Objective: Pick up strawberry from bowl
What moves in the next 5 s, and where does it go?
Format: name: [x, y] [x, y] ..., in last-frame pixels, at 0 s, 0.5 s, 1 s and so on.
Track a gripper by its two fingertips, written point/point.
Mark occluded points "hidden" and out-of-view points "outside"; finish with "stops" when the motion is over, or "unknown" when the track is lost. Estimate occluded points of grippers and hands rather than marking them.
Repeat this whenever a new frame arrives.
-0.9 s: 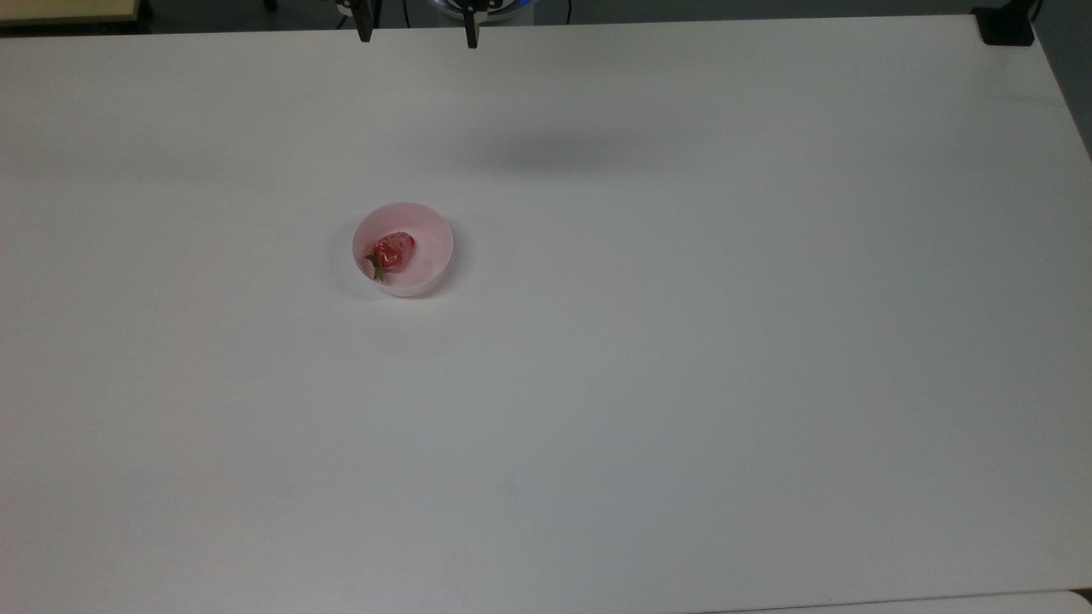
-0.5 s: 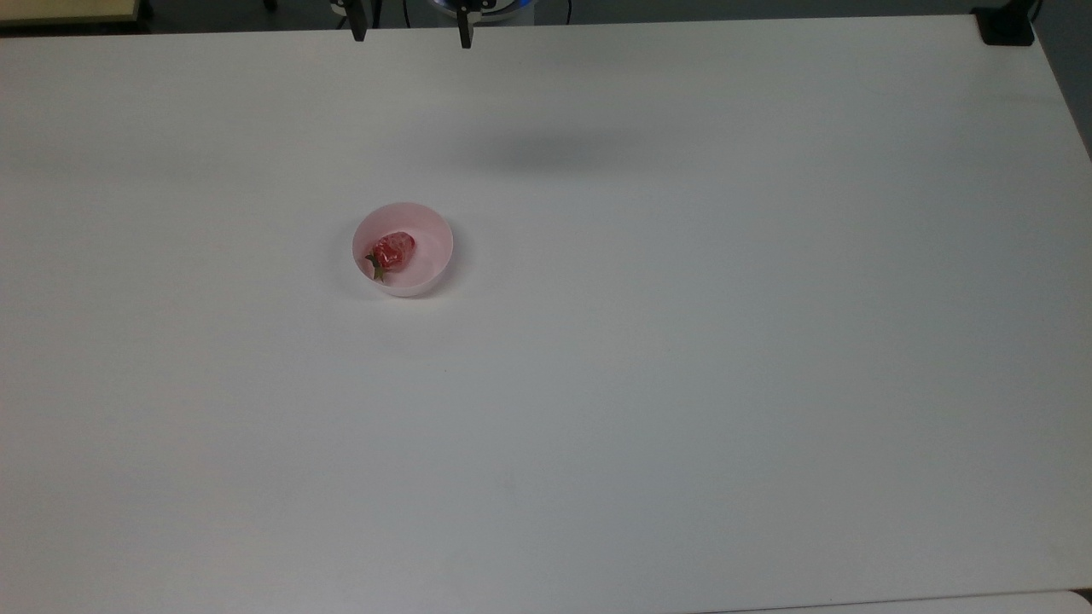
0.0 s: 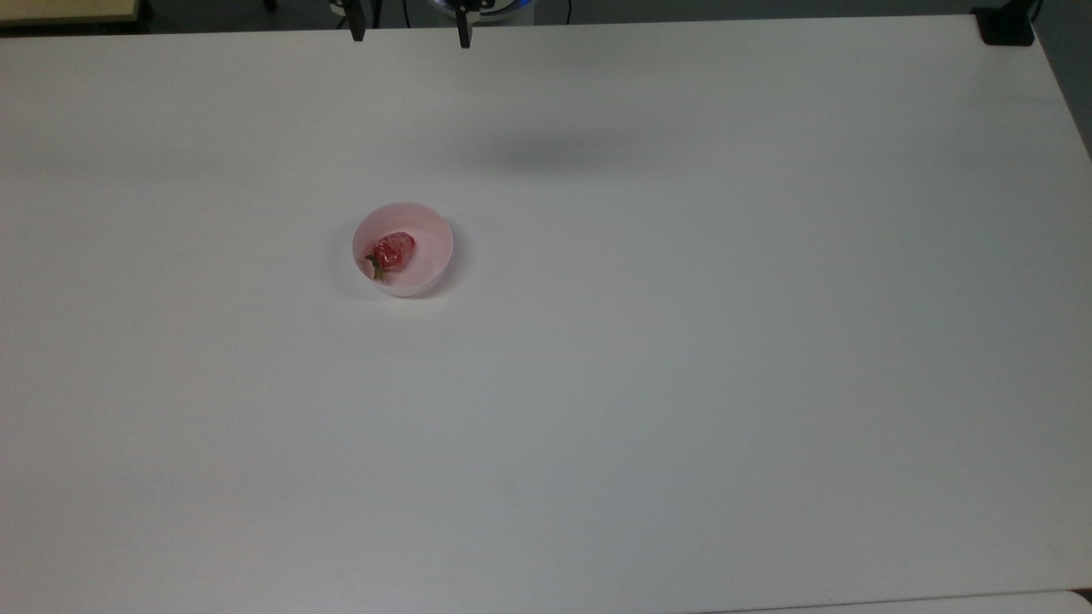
red strawberry: [389, 256] [389, 256] [389, 256] [389, 256] [389, 256] [389, 256] [388, 254] [396, 258] [393, 259] [396, 254] [345, 204]
black robot gripper: [358, 39]/[464, 46] [321, 52]/[426, 46] [270, 150]/[360, 148] [302, 191]/[376, 204] [345, 226]/[412, 243] [363, 244]/[421, 263] [365, 244]/[420, 261] [379, 248]/[417, 261] [379, 248]/[413, 261] [384, 242]/[418, 256] [332, 193]/[369, 205]

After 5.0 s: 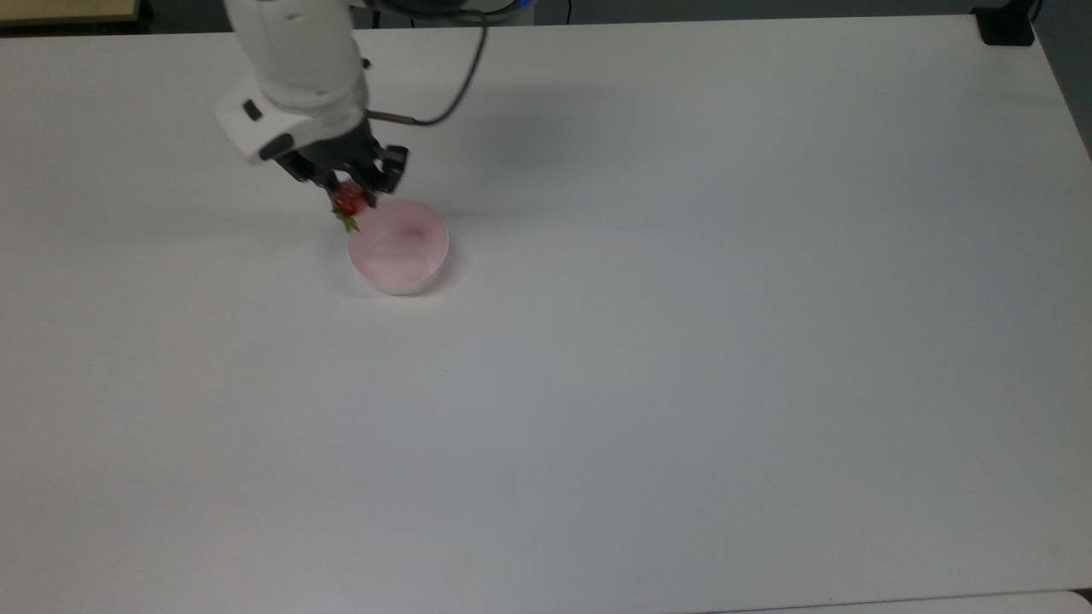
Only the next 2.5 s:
red strawberry: [348, 205] [257, 169] [226, 168] [216, 178] stops
black robot gripper: [334, 194]/[372, 206] [242, 159]/[279, 167] [210, 159]/[248, 167] [187, 161]/[245, 167] [190, 155]/[271, 168] [254, 120]/[344, 141]

